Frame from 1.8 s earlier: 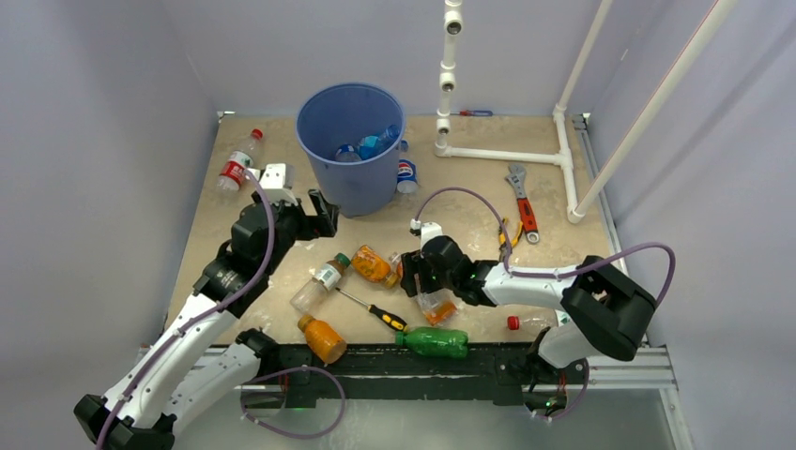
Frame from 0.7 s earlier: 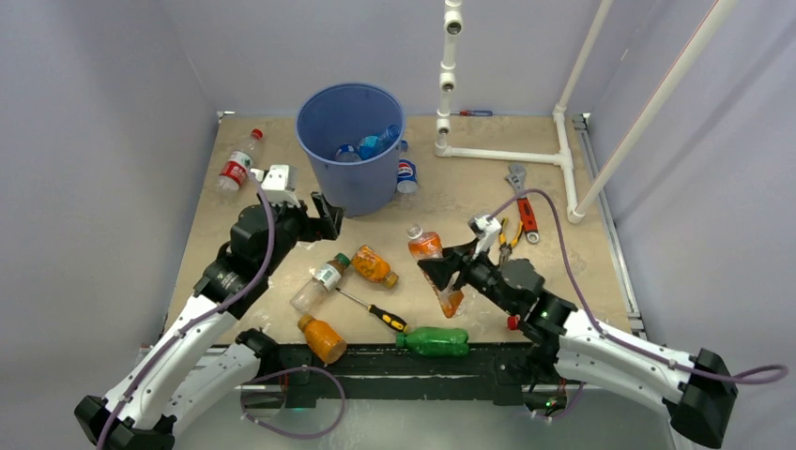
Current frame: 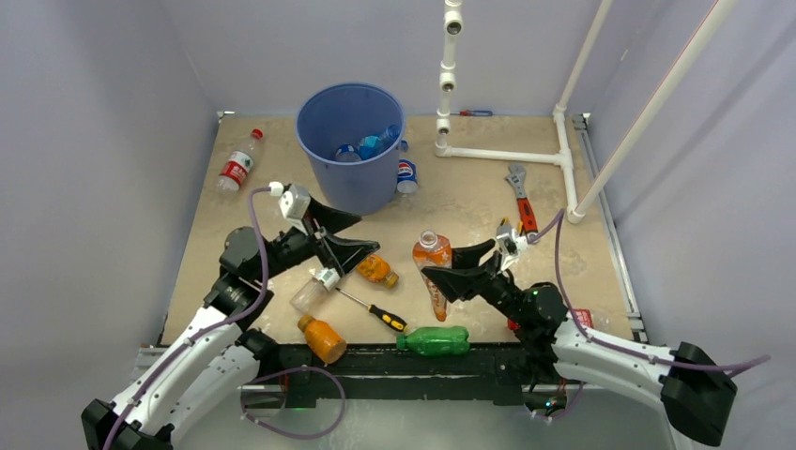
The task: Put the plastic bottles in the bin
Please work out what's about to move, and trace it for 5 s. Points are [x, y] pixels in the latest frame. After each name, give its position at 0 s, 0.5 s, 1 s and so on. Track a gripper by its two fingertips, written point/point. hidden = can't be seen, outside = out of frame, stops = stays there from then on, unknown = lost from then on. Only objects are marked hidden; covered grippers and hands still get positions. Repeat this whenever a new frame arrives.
crushed orange-label bottle: [434, 271] [417, 273] [397, 275] [386, 277] [383, 277] [380, 276] [370, 244] [350, 170] [333, 106] hidden hidden
robot's left gripper: [361, 216]/[377, 242] [363, 217]/[376, 247] [366, 222]/[376, 253] [371, 230]/[375, 246] [373, 235]/[375, 246] [372, 235]/[375, 246] [359, 219]/[364, 229] [304, 116]/[318, 122] [295, 55]/[311, 55] [324, 73]/[338, 75] [330, 104]/[342, 107]
robot's right gripper: [423, 266]/[429, 250] [406, 269]/[409, 253] [384, 270]/[389, 256] [373, 270]/[377, 256] [368, 273]/[372, 259] [367, 278]/[375, 254] [432, 271]/[443, 245] [437, 275]/[454, 255] [408, 285]/[428, 266] stops

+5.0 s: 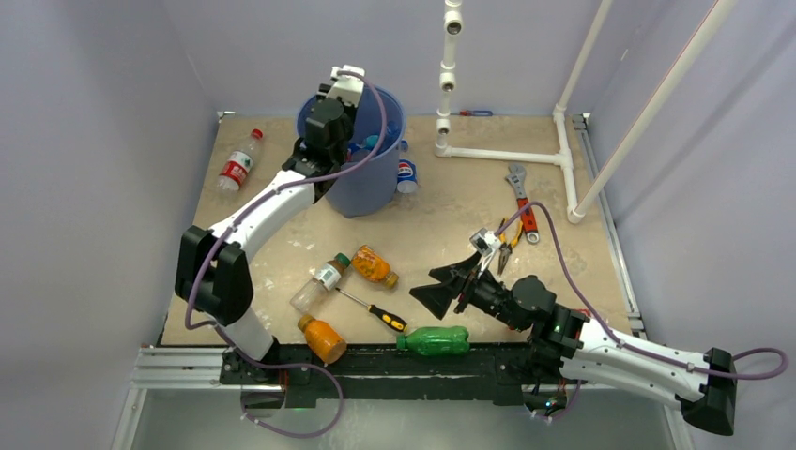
Pepsi bottle with blue cap: [407, 175] [407, 175] [407, 175] [407, 175] [407, 175] [407, 175] [407, 175] [410, 177] [426, 205] [433, 227] [436, 246]
robot's left gripper: [329, 100]/[341, 102] [331, 121]/[357, 127] [274, 94]/[321, 86] [301, 207]/[337, 210] [313, 226]/[345, 228] [317, 228]/[349, 231] stops
robot's right gripper: [411, 289]/[428, 272] [412, 291]/[430, 273] [414, 286]/[435, 275] [417, 288]/[447, 281] [418, 224]/[448, 228] [403, 191]/[430, 195] [398, 191]/[422, 194] [403, 196]/[419, 198] [430, 231]/[446, 232] [433, 275]/[454, 276] [425, 265]/[456, 265]

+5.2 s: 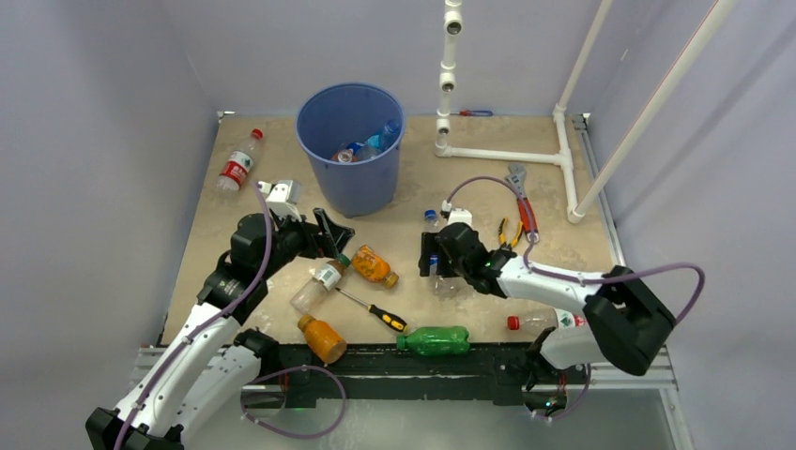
Pepsi bottle with blue cap: [438, 255] [440, 255] [436, 240] [427, 258] [405, 265] [402, 260] [394, 262] [393, 265] [390, 259] [383, 237] [361, 153]
robot's left gripper: [322, 226]/[352, 230] [322, 226]/[352, 230] [315, 205]/[345, 212] [361, 175]/[373, 207] [373, 194]/[379, 228] [377, 202]/[381, 231] [380, 213]/[382, 225] [384, 220]/[385, 231] [379, 216]/[381, 228] [375, 205]/[379, 215] [323, 112]/[334, 121]
robot's right gripper: [421, 262]/[453, 260] [428, 263]/[449, 261] [423, 251]/[438, 242] [420, 280]/[427, 262] [401, 292]/[407, 272] [395, 285]/[402, 265] [386, 289]/[394, 269] [385, 289]/[393, 269] [383, 283]/[401, 254] [412, 285]/[430, 262] [424, 274]/[445, 255]

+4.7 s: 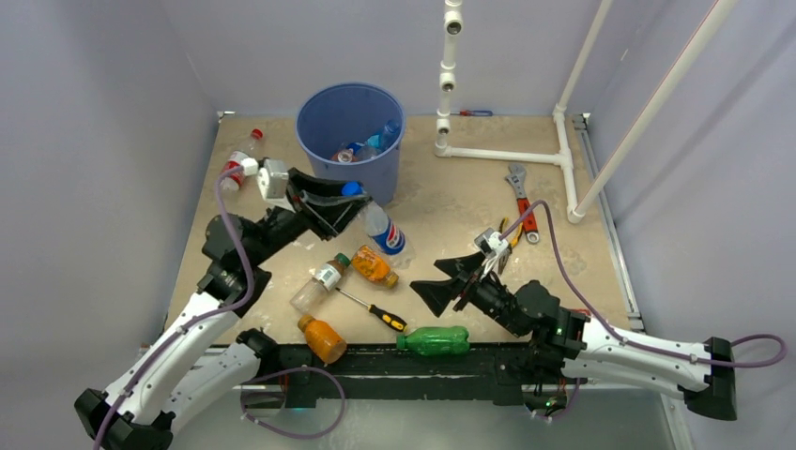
Pepsi bottle with blue cap: [381, 227] [347, 103] [370, 113] [373, 127] [375, 138] stops
robot's left gripper: [363, 183]/[369, 194] [301, 63]/[317, 69] [356, 65]/[371, 70] [371, 84]/[383, 89] [374, 101]/[386, 107] [361, 105]/[397, 118] [321, 79]/[365, 84] [243, 177]/[281, 160] [266, 224]/[305, 211] [281, 222]/[319, 213] [285, 222]/[322, 214]
robot's right gripper: [412, 282]/[434, 261] [430, 272]/[452, 254] [431, 278]/[452, 261] [424, 282]/[446, 267] [423, 283]/[445, 269] [426, 283]/[448, 268] [429, 279]/[451, 264] [424, 277]/[450, 262] [399, 298]/[427, 281] [397, 313]/[424, 295] [399, 348]/[426, 321]

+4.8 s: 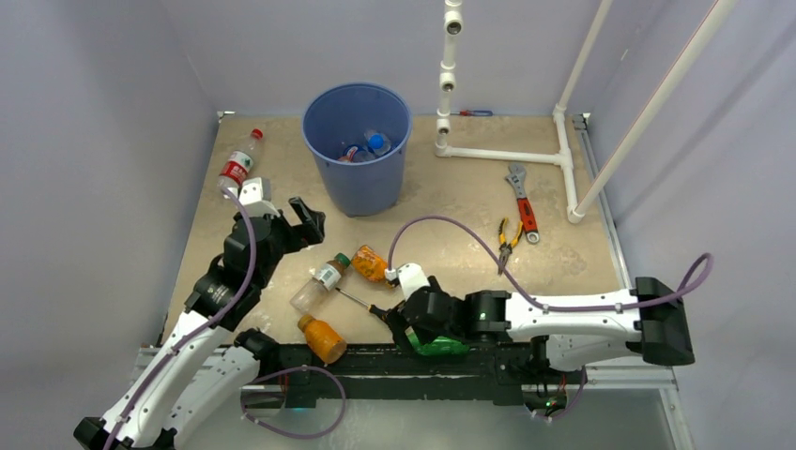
green plastic bottle: [434, 341] hidden hidden hidden [434, 349] [436, 293] [437, 290] [427, 288] [410, 292] [393, 288] [393, 286]
robot's left gripper: [285, 222]/[321, 213] [286, 222]/[323, 214] [288, 222]/[324, 215] [288, 222]/[324, 215] [289, 222]/[325, 216] [289, 222]/[325, 216] [320, 221]/[350, 226] [385, 235]/[398, 256] [381, 233]/[391, 258] [384, 238]/[394, 260] [388, 245]/[394, 259]
robot's right gripper: [395, 338]/[423, 314] [401, 356]/[427, 325] [409, 354]/[432, 328] [410, 356]/[434, 330] [415, 352]/[434, 332] [413, 282]/[437, 276] [421, 285]/[441, 279] [411, 285]/[425, 270] [388, 288]/[400, 271] [370, 288]/[383, 270] [372, 282]/[387, 267]

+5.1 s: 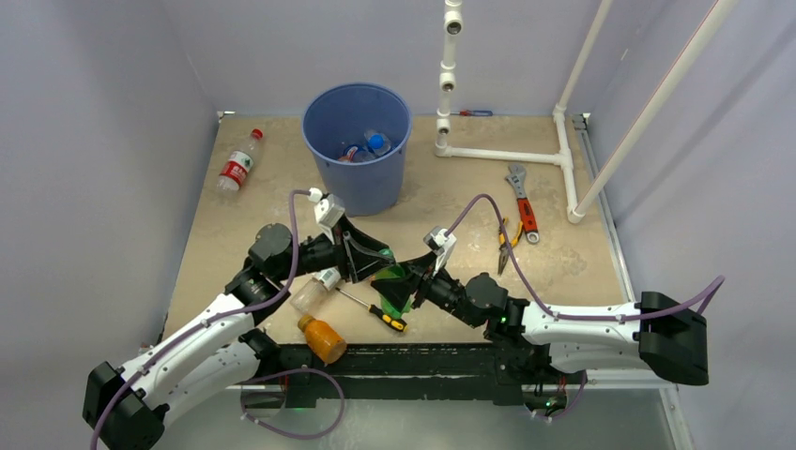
green plastic bottle: [393, 286] [393, 286] [389, 269] [373, 190] [370, 103] [392, 116] [392, 128] hidden hidden hidden [351, 137]
robot's left gripper: [390, 247]/[394, 259] [393, 255]/[395, 261] [389, 251]/[393, 258] [348, 142]/[359, 150] [365, 67]/[379, 70] [391, 81]/[403, 85] [390, 92]/[402, 96] [385, 95]/[396, 99] [356, 72]/[369, 75] [335, 83]/[347, 85] [338, 101]/[349, 102]
robot's right gripper: [373, 281]/[387, 266] [373, 282]/[388, 268] [372, 287]/[394, 265] [418, 278]/[437, 255] [422, 276]/[444, 256] [427, 278]/[449, 258] [425, 281]/[447, 261] [421, 282]/[445, 263] stops

